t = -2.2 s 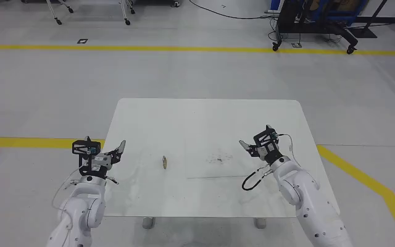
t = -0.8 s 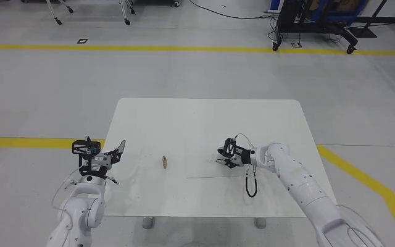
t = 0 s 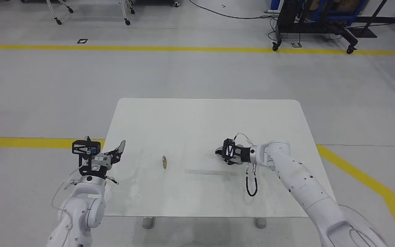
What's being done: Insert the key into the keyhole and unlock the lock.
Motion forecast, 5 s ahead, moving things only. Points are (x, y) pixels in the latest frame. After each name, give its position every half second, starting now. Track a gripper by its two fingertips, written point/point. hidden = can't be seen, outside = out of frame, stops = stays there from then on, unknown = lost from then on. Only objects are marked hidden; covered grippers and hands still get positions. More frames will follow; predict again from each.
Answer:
small silver key: (217, 154) (218, 153) (218, 153) (218, 153) (218, 153) (218, 153) (221, 139) (221, 130) (220, 126) (216, 127) (208, 133)
robot's left gripper: (90, 137)/(130, 142) (90, 137)/(130, 142) (135, 128)/(169, 145) (186, 131)/(209, 156) (187, 139)/(207, 163) (170, 114)/(198, 139) (154, 113)/(185, 136) (155, 113)/(186, 136) (173, 126)/(195, 133) (191, 139)/(203, 136) (192, 138)/(199, 132)
robot's right gripper: (215, 154)/(216, 154) (217, 154)/(217, 153) (217, 154)/(217, 153) (217, 154)/(217, 153) (217, 154)/(217, 153) (217, 154)/(217, 153) (217, 139)/(217, 138) (220, 129)/(220, 128) (219, 124)/(219, 124) (220, 117)/(220, 117) (209, 127)/(209, 127)

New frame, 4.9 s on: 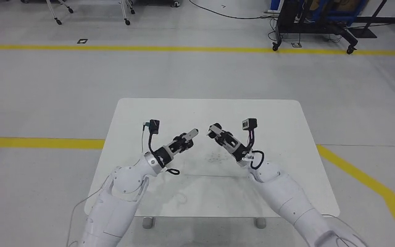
small silver key: (209, 133) (206, 133) (204, 134) (202, 135) stops
robot's left gripper: (191, 138)/(197, 131) (201, 138)/(203, 136) (202, 137)/(202, 137) (200, 137)/(202, 136) (200, 137)/(200, 136) (198, 138)/(202, 135) (198, 137)/(201, 135) stops
robot's right gripper: (210, 126)/(210, 126) (206, 125)/(206, 125) (205, 126)/(205, 126) (204, 127)/(204, 127) (201, 128)/(201, 129) stops

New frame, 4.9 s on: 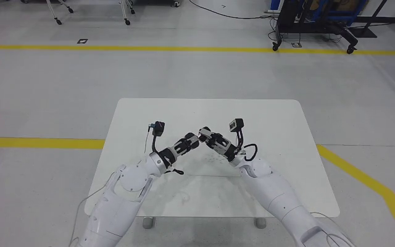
small silver key: (199, 135) (199, 134) (199, 133) (204, 138) (210, 150) stops
robot's left gripper: (199, 136)/(199, 136) (198, 136)/(199, 136) (198, 134)/(198, 134) (199, 139)/(199, 138) (208, 153)/(208, 153) (209, 153)/(209, 153) (206, 150)/(208, 150) (195, 148)/(208, 150) (186, 143)/(201, 147) (143, 156)/(172, 171) (150, 160)/(178, 168)
robot's right gripper: (200, 130)/(200, 130) (202, 127)/(198, 132) (209, 126)/(199, 138) (218, 139)/(216, 141) (213, 149)/(212, 150) (212, 151)/(212, 151) (211, 153)/(211, 153) (213, 150)/(213, 150) stops

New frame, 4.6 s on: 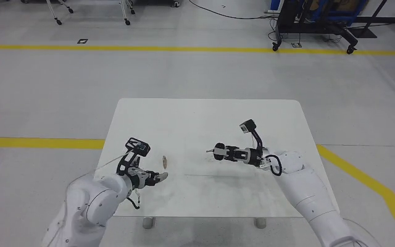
small silver key: (211, 151) (211, 151) (211, 151) (211, 151) (211, 151) (211, 151) (211, 151) (211, 148) (210, 144) (210, 139) (211, 135)
brass padlock: (165, 162) hidden hidden hidden hidden hidden hidden hidden hidden (196, 140) (199, 142)
robot's left gripper: (140, 162)/(171, 177) (152, 159)/(176, 165) (157, 157)/(173, 162) (166, 156)/(167, 157) (166, 160)/(167, 160) (166, 159)/(166, 159) (160, 158)/(169, 161) (170, 159)/(170, 159) (174, 144)/(175, 145) (188, 141)/(189, 141) (195, 136)/(195, 136)
robot's right gripper: (213, 150)/(213, 150) (213, 150)/(213, 150) (213, 150)/(213, 150) (213, 150)/(213, 150) (213, 150)/(213, 150) (213, 150)/(213, 150) (213, 150)/(213, 150) (213, 150)/(213, 150) (213, 150)/(213, 150) (214, 142)/(213, 142) (212, 138)/(212, 138)

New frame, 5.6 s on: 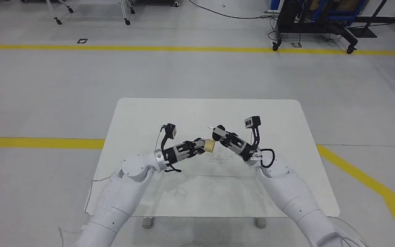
small silver key: (213, 128) (212, 133) (215, 133) (217, 133) (215, 134) (212, 137) stops
brass padlock: (207, 145) (199, 140) (203, 137) (206, 136) (204, 133) (202, 130) (203, 130) (203, 131) (205, 129) stops
robot's left gripper: (207, 142)/(207, 142) (203, 134)/(203, 133) (204, 133)/(204, 133) (209, 132)/(209, 131) (205, 128)/(205, 128) (204, 124)/(204, 124) (205, 126)/(205, 126) stops
robot's right gripper: (214, 129)/(214, 129) (214, 133)/(213, 133) (218, 128)/(218, 128) (218, 133)/(218, 133) (220, 131)/(220, 131) (214, 138)/(214, 138) (212, 137)/(212, 137) (212, 137)/(212, 137) (212, 135)/(212, 136) (212, 134)/(212, 135) (212, 129)/(216, 140)

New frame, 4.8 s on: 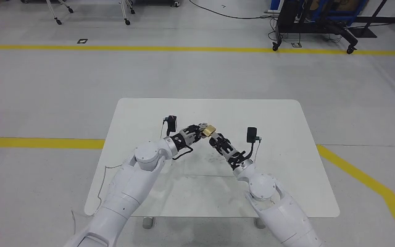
robot's left gripper: (208, 125)/(208, 125) (207, 124)/(207, 124) (207, 125)/(207, 124) (207, 126)/(207, 126) (206, 124)/(206, 124) (205, 119)/(205, 119) (206, 120)/(206, 120) (206, 121)/(206, 120) (208, 121)/(208, 121) (206, 120)/(206, 120) (212, 136)/(213, 136)
robot's right gripper: (212, 131)/(213, 136) (213, 129)/(218, 144) (213, 134)/(214, 145) (212, 137)/(212, 137) (214, 129)/(212, 140) (225, 124)/(207, 148) (214, 129)/(206, 139) (211, 133)/(209, 135) (214, 133)/(214, 133) (224, 125)/(209, 142) (266, 119)/(248, 136)

